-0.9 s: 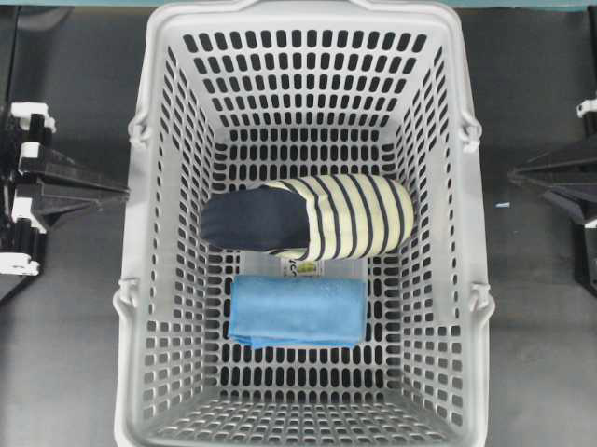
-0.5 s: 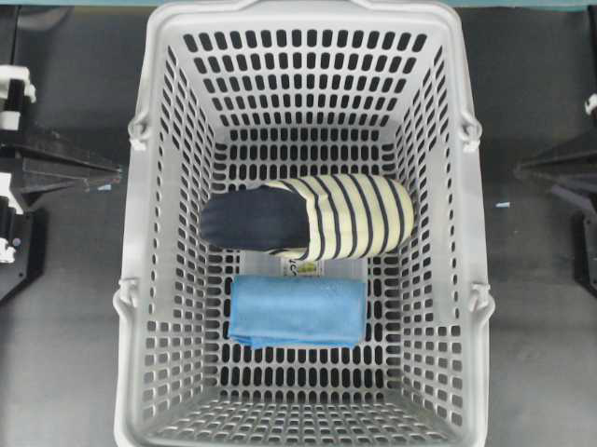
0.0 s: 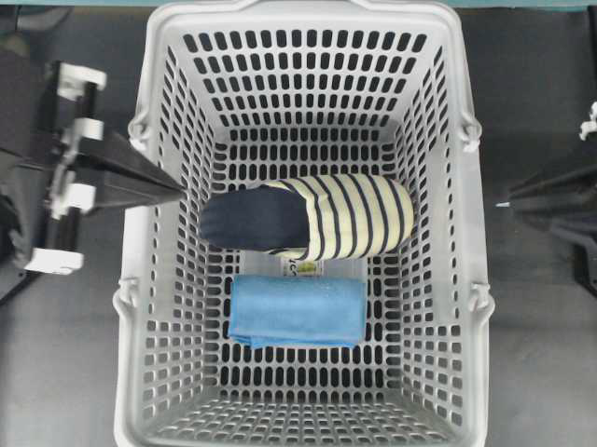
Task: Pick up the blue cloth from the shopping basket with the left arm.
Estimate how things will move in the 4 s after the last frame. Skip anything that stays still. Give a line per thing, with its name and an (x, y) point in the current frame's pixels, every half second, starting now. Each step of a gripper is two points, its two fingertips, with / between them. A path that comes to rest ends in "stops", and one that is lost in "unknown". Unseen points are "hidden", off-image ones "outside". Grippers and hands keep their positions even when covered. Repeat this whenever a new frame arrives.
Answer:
blue cloth: (297, 311) (297, 311) (297, 311) (296, 312) (296, 313) (295, 310) (291, 293) (291, 264) (296, 264)
robot's left gripper: (203, 183)/(202, 192) (265, 195)/(261, 247) (334, 258)/(326, 334) (331, 283)/(323, 350) (313, 288)/(306, 342) (314, 305)/(312, 320) (330, 280)/(328, 300) (334, 245)/(333, 266) (344, 247)/(342, 268)
robot's right gripper: (535, 239)/(527, 200) (539, 257)/(523, 177) (540, 253)/(526, 170) (540, 254)/(526, 170) (540, 253)/(526, 170) (540, 253)/(526, 171) (539, 249)/(526, 167) stops

